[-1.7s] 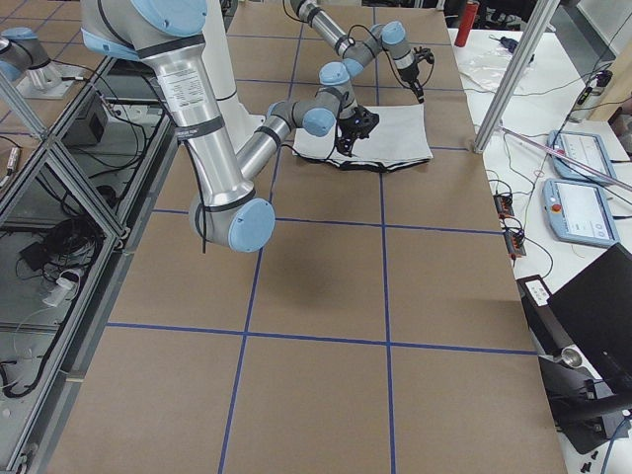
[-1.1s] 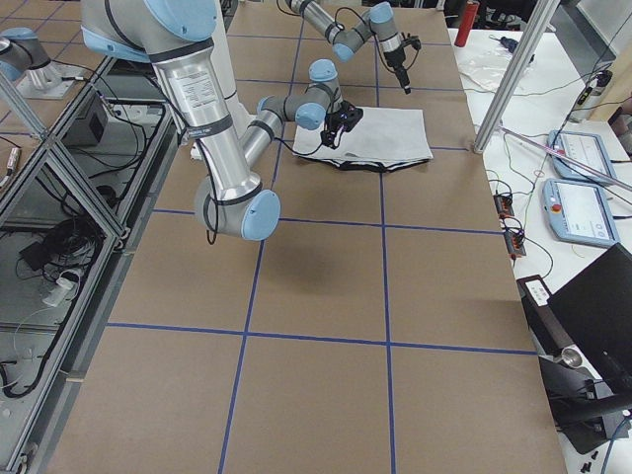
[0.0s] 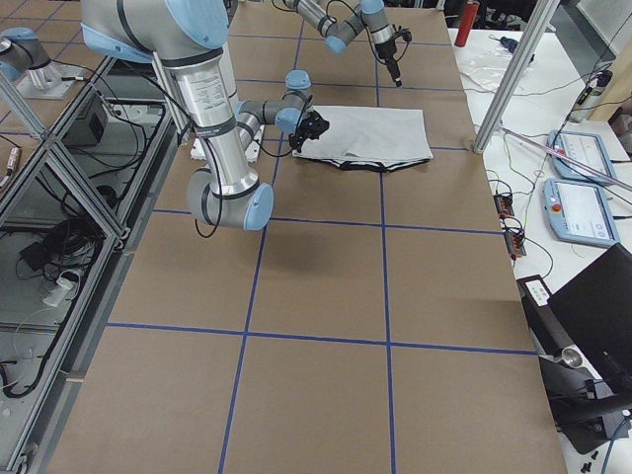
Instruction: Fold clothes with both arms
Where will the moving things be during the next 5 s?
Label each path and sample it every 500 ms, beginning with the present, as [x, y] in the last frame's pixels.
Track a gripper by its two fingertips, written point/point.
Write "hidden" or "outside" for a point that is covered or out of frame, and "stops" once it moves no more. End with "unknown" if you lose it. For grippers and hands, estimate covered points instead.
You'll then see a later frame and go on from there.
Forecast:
grey shirt with black trim: [363, 136] [363, 136] [363, 136] [363, 136] [363, 136] [363, 136] [363, 136] [363, 136] [357, 137] [346, 138] [350, 141]
robot's left gripper: [396, 82]/[399, 86] [396, 81]/[399, 86] [396, 81]/[399, 86] [396, 81]/[399, 86] [368, 93]/[374, 96] [316, 105]/[324, 108] [296, 108]/[305, 113] [296, 109]/[303, 113] [298, 107]/[299, 107] [286, 94]/[287, 94] [300, 87]/[301, 88]
robot's right gripper: [317, 140]/[301, 152] [313, 143]/[298, 154] [311, 146]/[299, 155] [306, 150]/[305, 151] [307, 144]/[305, 144] [307, 142]/[305, 143] [307, 142]/[305, 143] [307, 141]/[306, 142] [307, 141]/[305, 142] [288, 138]/[286, 139] [302, 127]/[300, 128]

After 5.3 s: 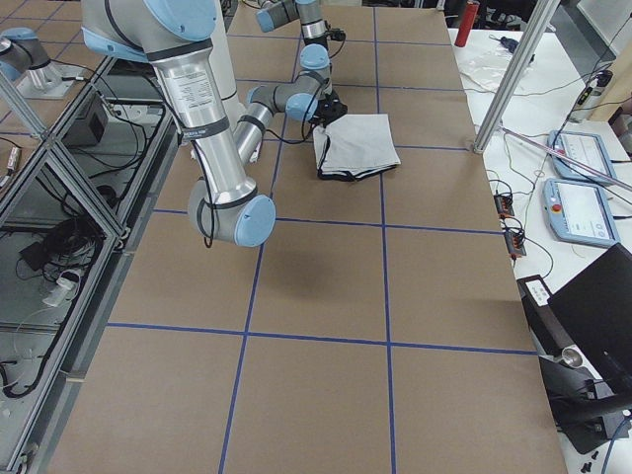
robot's left gripper: [328, 89]/[328, 89] [364, 95]/[365, 95] [393, 96]/[395, 97] [401, 85]/[405, 89] [400, 60]/[397, 66] [398, 19]/[392, 25] outside outside stops
robot's right gripper: [328, 126]/[326, 127] [355, 132]/[354, 133] [399, 144]/[390, 153] [431, 159]/[419, 177] [441, 201]/[437, 224] [434, 248]/[439, 276] [408, 272]/[411, 304] [403, 279]/[405, 312] [403, 281]/[404, 314] stops

